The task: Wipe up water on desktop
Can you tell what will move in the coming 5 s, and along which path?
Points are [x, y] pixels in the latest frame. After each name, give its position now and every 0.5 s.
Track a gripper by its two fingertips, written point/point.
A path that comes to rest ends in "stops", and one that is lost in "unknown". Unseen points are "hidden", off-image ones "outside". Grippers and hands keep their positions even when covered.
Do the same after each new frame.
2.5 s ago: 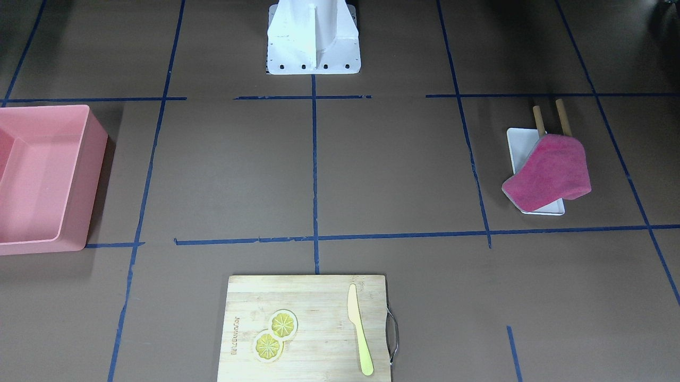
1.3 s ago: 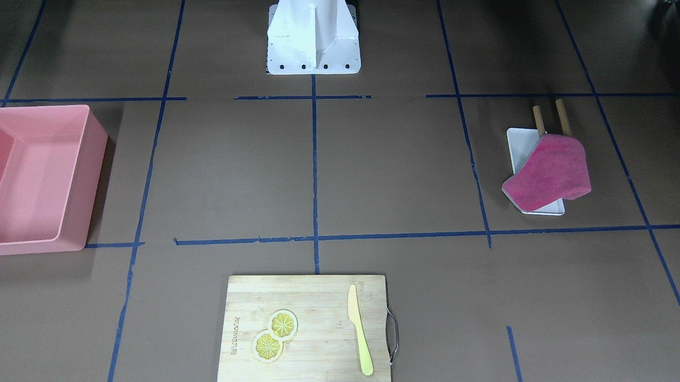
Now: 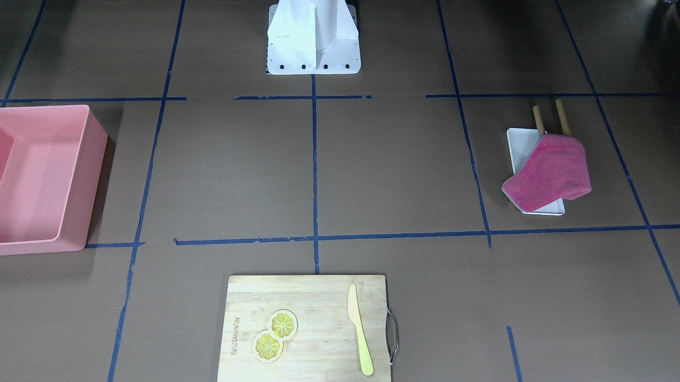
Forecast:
robot's left gripper: outside outside [675, 170]/[647, 166] [630, 170]/[602, 163] [605, 167]/[580, 161] [599, 166]/[577, 160] [593, 166]/[576, 162] [589, 166]/[574, 163] [585, 166]/[575, 163] [583, 165]/[577, 163] [579, 162]/[577, 161]

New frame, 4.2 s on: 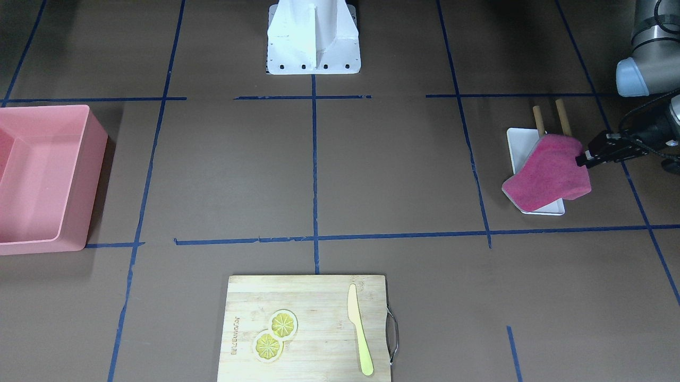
pink cloth: [550, 173] [550, 172] [552, 171] [560, 169] [568, 167] [572, 167] [548, 183] [515, 198] [458, 200] [410, 193] [370, 177]
robot's left gripper: [584, 165]/[576, 163] [582, 164]/[577, 163] [577, 159]/[577, 159] [584, 153]/[583, 153] [596, 154]/[595, 153] [603, 148]/[603, 148] [587, 149]/[587, 149] [535, 182]/[535, 182] [465, 188]/[465, 188] [422, 185]/[422, 185] [371, 171]/[370, 171]
robot's right gripper: outside outside outside outside outside outside outside [15, 176]/outside [147, 158]/[102, 181] [260, 128]/[221, 153] [301, 106]/[266, 132]

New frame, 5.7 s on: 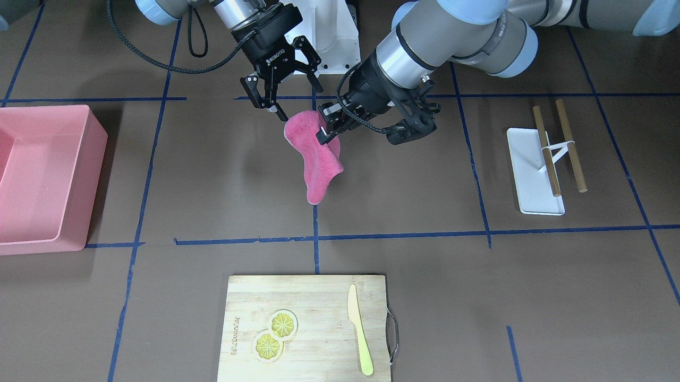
pink cloth: [316, 155] [317, 152] [318, 149] [317, 145] [317, 142] [317, 140] [318, 141] [318, 141] [315, 142] [304, 145] [290, 142]
robot's left gripper: [321, 142]/[320, 142] [319, 138]/[318, 138] [319, 136]/[319, 136] [314, 128]/[314, 128] [315, 126]/[314, 127] [316, 128]/[316, 128] [316, 127]/[316, 127] [316, 127]/[315, 127] [316, 127]/[315, 127] [340, 117]/[314, 119] [367, 110]/[334, 112]
robot's right gripper: [318, 94]/[286, 121] [317, 96]/[284, 122] [314, 101]/[280, 126] [315, 100]/[282, 125] [315, 102]/[286, 124] [312, 108]/[293, 122] [308, 112]/[297, 120] [302, 117]/[301, 117] [302, 116]/[301, 117] [302, 115]/[301, 115] [296, 105]/[295, 105]

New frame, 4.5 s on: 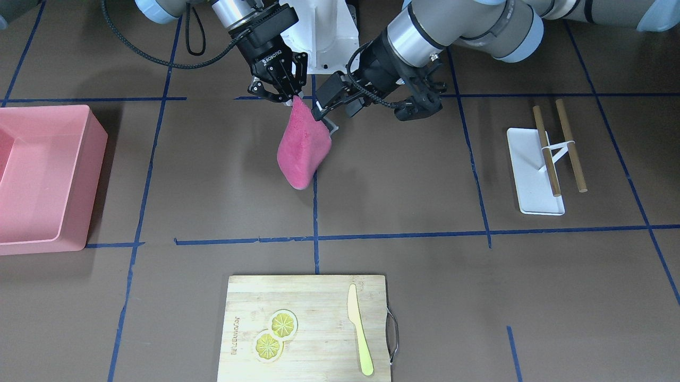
pink cloth: [303, 145] [289, 141] [275, 137] [262, 134] [251, 135] [241, 130] [236, 128] [238, 133] [240, 138] [215, 169] [185, 205]
robot's left gripper: [343, 116]/[314, 118] [371, 109]/[338, 112] [458, 117]/[430, 116] [552, 137]/[526, 132] [626, 145]/[584, 147] [646, 140]/[601, 147] stops
robot's right gripper: [302, 114]/[301, 115] [294, 103]/[294, 104] [270, 99]/[269, 100] [258, 104]/[257, 104] [244, 105]/[243, 105] [228, 101]/[227, 102] [232, 82]/[231, 82] [240, 75]/[239, 76] [234, 123]/[233, 123] [201, 178]/[200, 178] [155, 225]/[154, 225]

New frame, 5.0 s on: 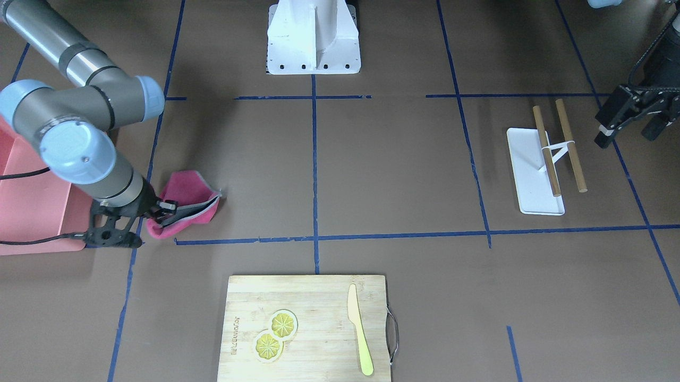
pink cloth: [185, 205] [182, 211] [197, 195] [224, 163] [251, 131] [237, 145] [209, 174] [180, 204] [157, 208] [138, 197] [81, 183]
robot's left gripper: [645, 138]/[601, 145] [645, 138]/[602, 146] [645, 139]/[602, 147] [645, 139]/[602, 146] [645, 139]/[602, 147] [645, 139]/[602, 147] [644, 139]/[601, 146] [644, 138]/[600, 145] [644, 138]/[600, 146] [648, 139]/[603, 146] outside/[641, 138]
robot's right gripper: [158, 223]/[157, 223] [152, 231]/[151, 231] [192, 199]/[191, 199] [236, 144]/[235, 144] [268, 88]/[267, 88] [263, 102]/[262, 102] [215, 166]/[214, 166] [154, 215]/[153, 215] [143, 220]/[143, 220] [120, 173]/[119, 173] [10, 143]/[8, 143]

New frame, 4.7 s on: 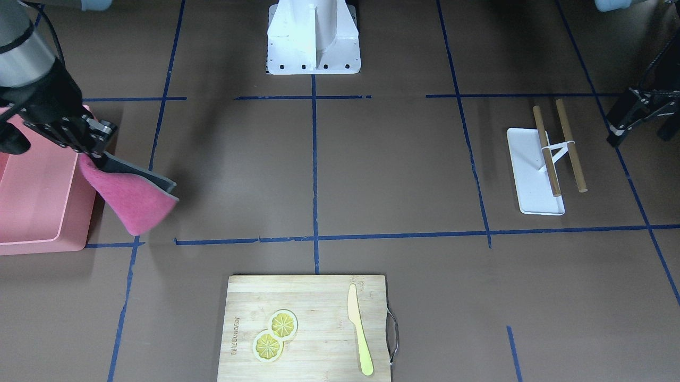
pink cloth: [131, 193] [55, 178] [7, 170] [24, 180] [40, 189] stops
robot's left gripper: [659, 138]/[613, 144] outside/[651, 139] outside/[672, 148] outside/[676, 148] outside/[676, 148] outside outside outside outside outside outside
robot's right gripper: [96, 165]/[94, 164] outside outside outside outside outside outside outside outside outside outside

